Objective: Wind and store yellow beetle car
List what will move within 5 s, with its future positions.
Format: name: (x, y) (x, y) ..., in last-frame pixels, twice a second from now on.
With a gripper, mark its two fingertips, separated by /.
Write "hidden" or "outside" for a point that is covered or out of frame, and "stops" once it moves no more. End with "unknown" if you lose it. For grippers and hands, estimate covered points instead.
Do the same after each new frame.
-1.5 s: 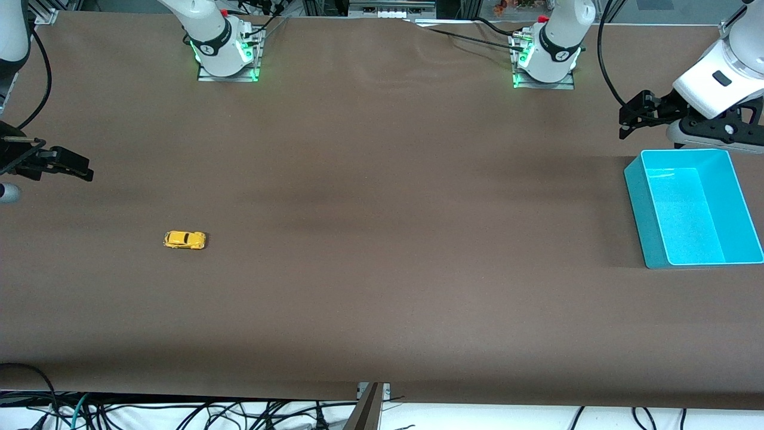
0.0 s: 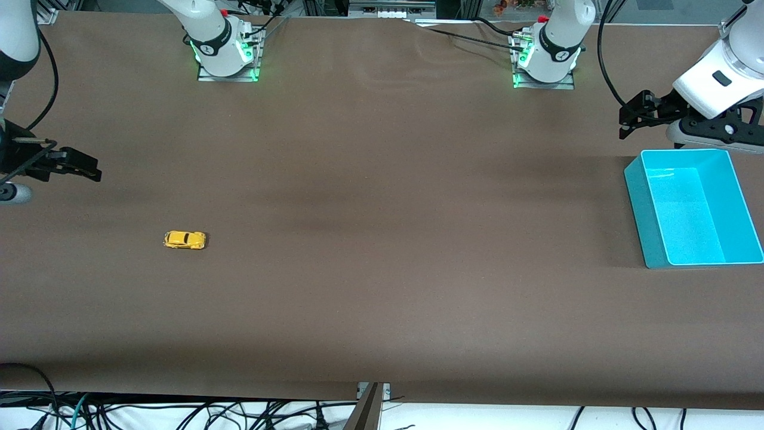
yellow beetle toy car: (185, 240) (185, 240) (185, 240) (185, 240) (185, 240) (185, 240) (185, 240) (185, 240) (169, 239) (156, 239) (160, 240)
robot's right gripper: (51, 177)/(98, 177) (88, 176)/(133, 172) (96, 178)/(139, 164) (114, 207)/(141, 176) (147, 238)/(158, 204) (162, 246)/(169, 214) (173, 252)/(178, 221) (176, 248)/(179, 228) (176, 245)/(177, 232) (125, 242)/(128, 230) (114, 243)/(117, 229)

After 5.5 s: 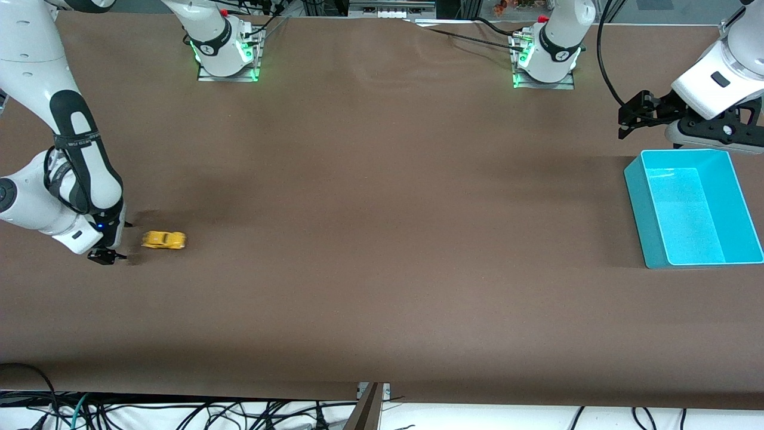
yellow beetle toy car: (164, 240) (323, 248) (475, 252) (608, 254) (618, 255) (621, 256) (621, 256) (621, 256) (621, 256) (634, 244) (660, 223)
robot's left gripper: (622, 134)/(673, 142) (622, 134)/(672, 142) (621, 136)/(671, 144) (623, 139)/(672, 147) (628, 145)/(676, 151) (620, 156)/(661, 173) (628, 190)/(653, 222) (638, 225)/(648, 258) (626, 234)/(634, 265) (623, 241)/(630, 266) (629, 251)/(633, 266)
robot's right gripper: (122, 256)/(128, 227) (124, 260)/(130, 231) (122, 273)/(135, 242) (138, 265)/(161, 237) (157, 246)/(187, 228) (144, 221)/(182, 213) (103, 197)/(147, 189) (66, 178)/(116, 172) (62, 167)/(111, 162) (49, 153)/(97, 151) (40, 152)/(89, 152)

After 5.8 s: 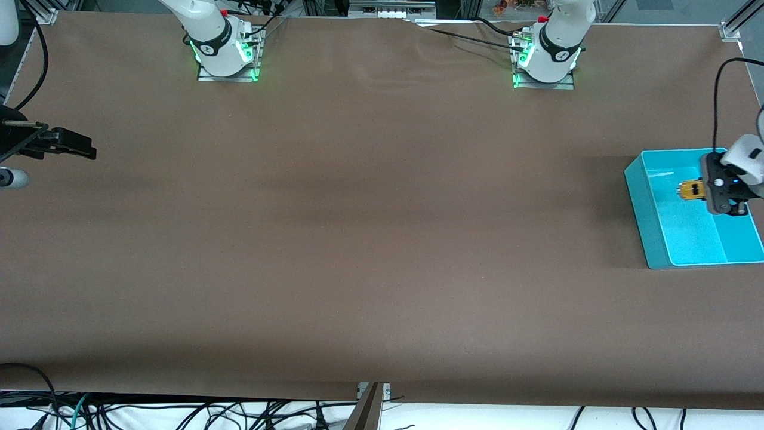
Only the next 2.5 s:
yellow beetle toy car: (698, 190) (695, 204) (679, 215) stops
robot's left gripper: (704, 181)/(708, 198) (693, 201)/(696, 216) (688, 201)/(693, 223) (703, 166)/(710, 203) (662, 156)/(690, 188) (627, 151)/(670, 166)

